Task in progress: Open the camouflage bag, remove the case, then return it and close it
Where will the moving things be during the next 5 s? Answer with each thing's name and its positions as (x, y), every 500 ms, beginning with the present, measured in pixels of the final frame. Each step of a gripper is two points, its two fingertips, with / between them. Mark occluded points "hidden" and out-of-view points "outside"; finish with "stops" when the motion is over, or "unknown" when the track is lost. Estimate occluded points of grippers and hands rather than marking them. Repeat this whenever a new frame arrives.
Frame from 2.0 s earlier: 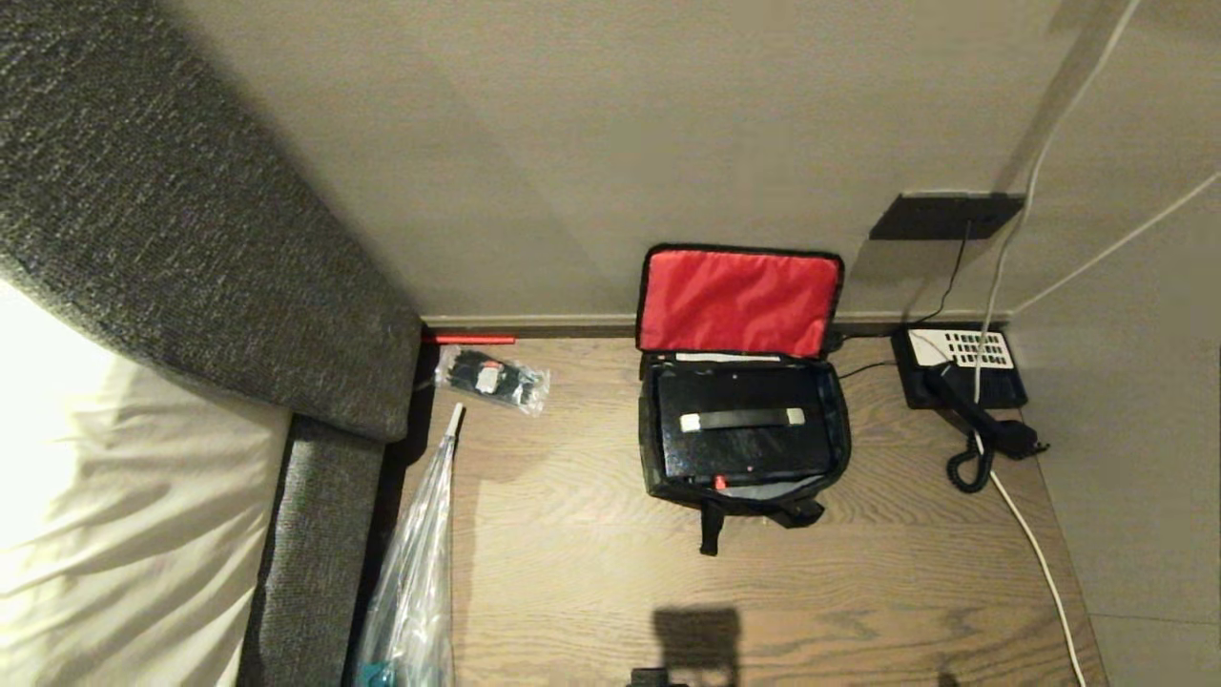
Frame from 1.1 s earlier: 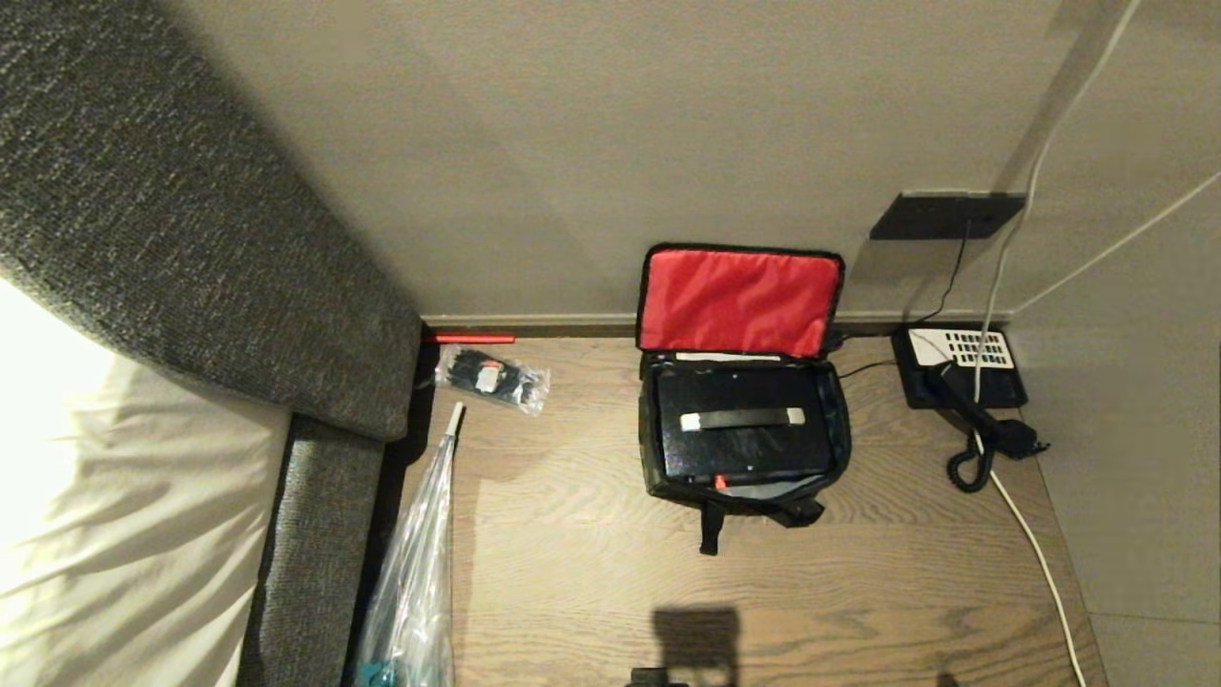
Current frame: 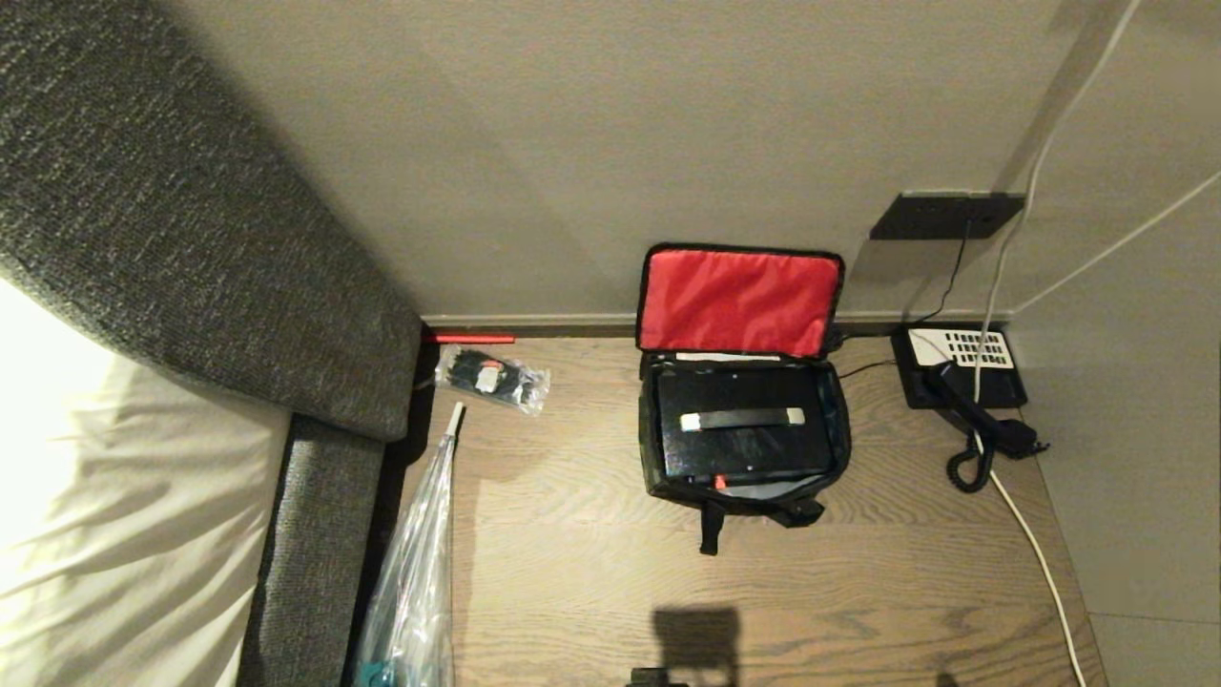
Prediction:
camouflage bag with red lining: (742, 380) (742, 380) (742, 382) (738, 397) (737, 402) stops
black case with handle: (742, 424) (742, 424) (742, 426) (738, 439) stops
robot's right gripper: outside outside outside outside outside outside outside outside (1159, 541)/(1161, 540) (1148, 552)/(1150, 551) (1148, 556)/(1150, 555)

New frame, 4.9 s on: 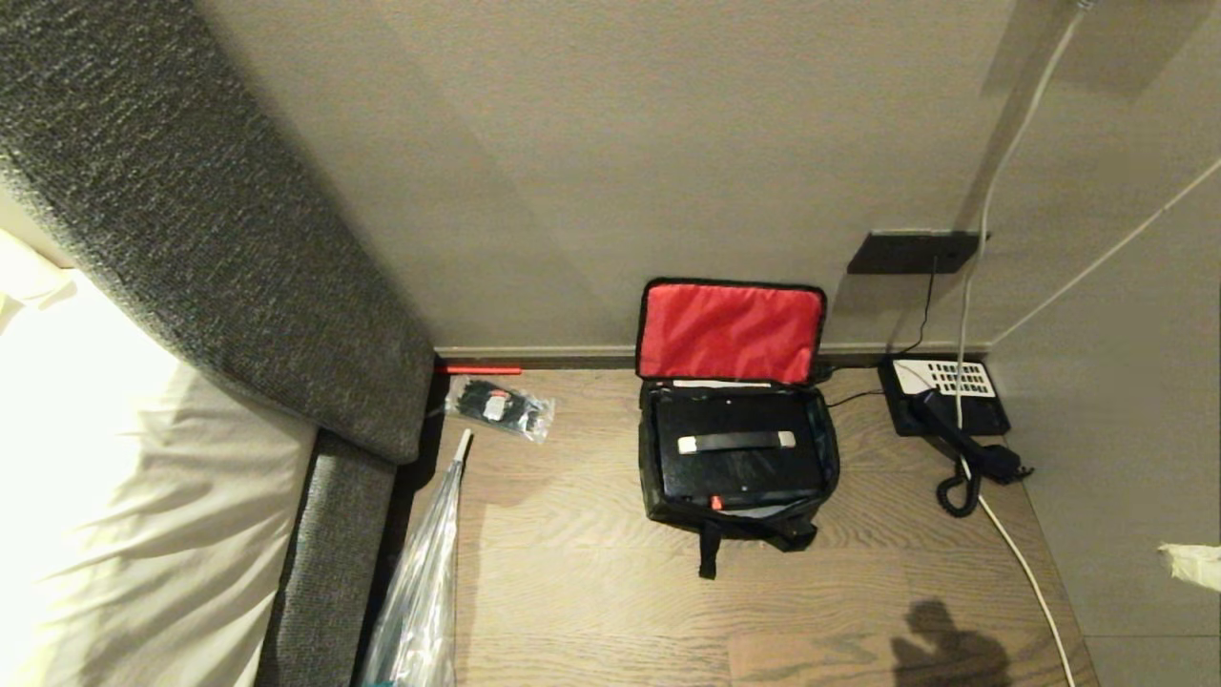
robot's right gripper: (1148, 556)/(1150, 555) (1149, 560)/(1151, 559) (1149, 563)/(1151, 563) (1147, 565)/(1150, 565) (1145, 572)/(1147, 571) (1145, 572)/(1147, 571) (1145, 572)/(1147, 571) (1144, 579)/(1146, 578) (1108, 588)/(1110, 587) (985, 477)/(987, 476) (840, 428)/(846, 426)

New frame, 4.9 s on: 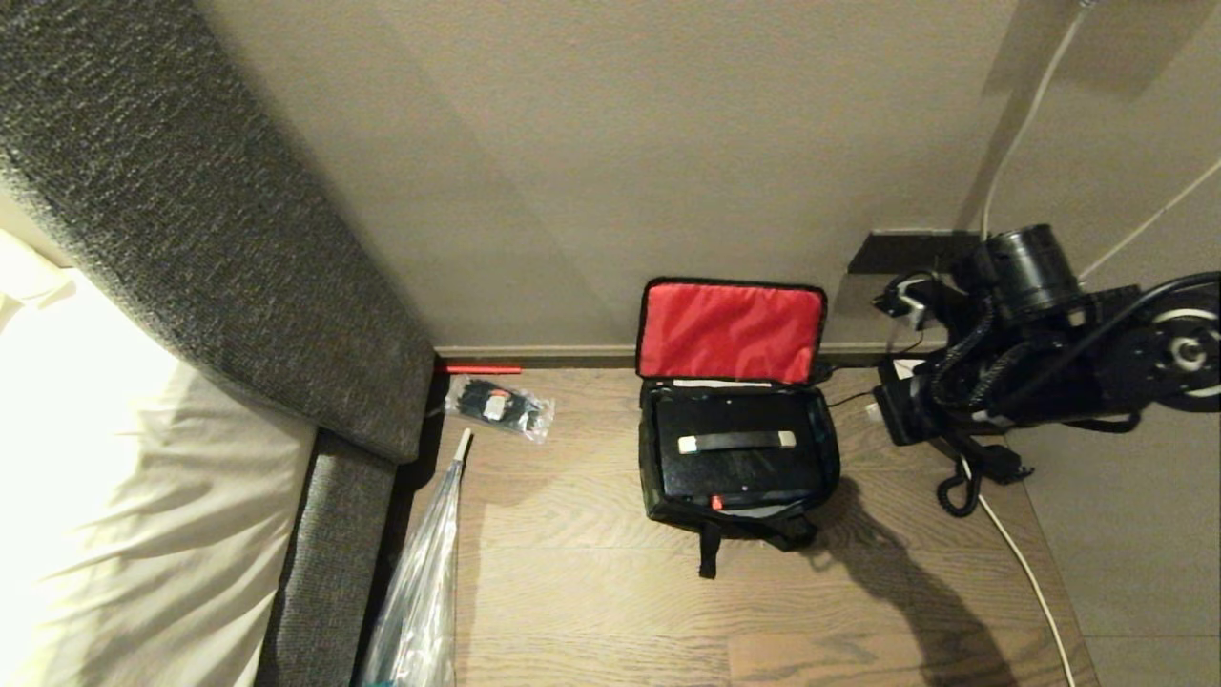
robot's right gripper: (867, 421)/(869, 421) (795, 453)/(830, 431) (799, 461)/(832, 410) (773, 460)/(796, 399) (761, 457)/(785, 394) (772, 438)/(779, 373) (764, 444)/(771, 384) (746, 455)/(754, 396) (746, 469)/(752, 411) (740, 467)/(748, 410) (741, 459)/(748, 403)

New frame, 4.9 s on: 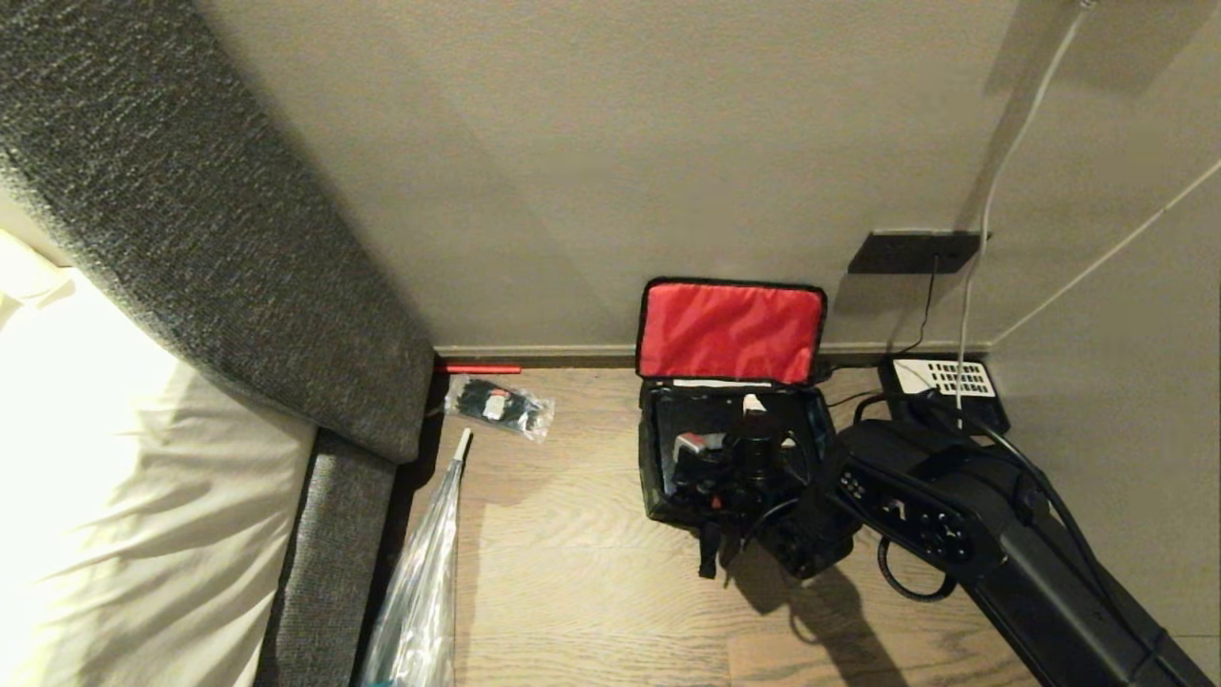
robot's right gripper: (739, 460)/(747, 404) (742, 451)/(751, 397) (743, 443)/(753, 390) (740, 441)/(751, 388) (738, 434)/(744, 401) (739, 417)/(740, 411) (738, 415)/(739, 409) (741, 395)/(741, 394) (743, 421)/(744, 413) (741, 443)/(744, 406) (744, 446)/(750, 397)

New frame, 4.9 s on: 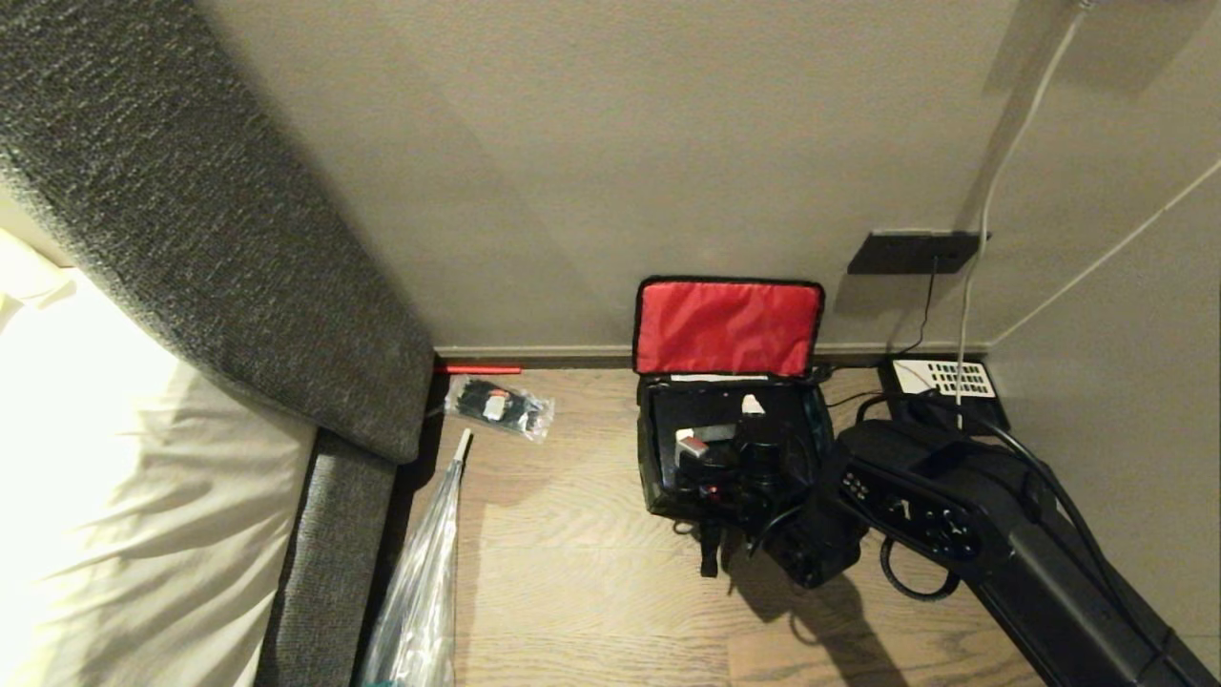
robot's right gripper: (743, 451)/(746, 404) (751, 447)/(762, 395) (746, 450)/(761, 396) (730, 444)/(747, 392) (727, 455)/(739, 400) (731, 443)/(733, 388) (732, 433)/(734, 380) (730, 431)/(733, 378) (731, 422)/(732, 398) (732, 409)/(732, 403) (731, 400)/(732, 395)

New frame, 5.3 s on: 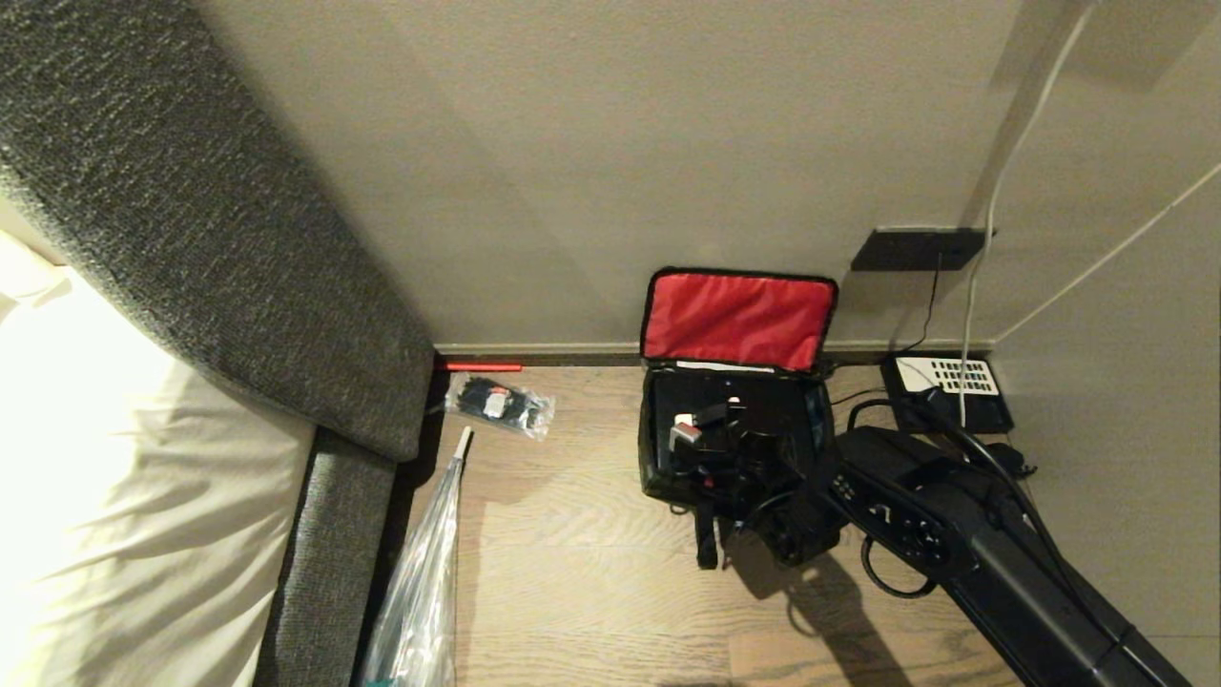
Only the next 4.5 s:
camouflage bag with red lining: (738, 397) (737, 398) (736, 399) (735, 398) (735, 395) (735, 393) (733, 393) (718, 390) (704, 394) (698, 397)
black case with handle: (736, 431) (735, 428) (735, 426) (739, 416) (742, 407) (744, 400) (742, 394) (723, 396) (703, 428) (700, 429)
robot's right gripper: (729, 400)/(730, 395) (730, 398)/(730, 392) (733, 394)/(733, 389) (738, 383)/(739, 377) (740, 376)/(741, 370) (746, 367)/(747, 361) (738, 357)/(738, 351) (717, 351)/(718, 345) (723, 338)/(723, 337) (753, 352)/(753, 351)

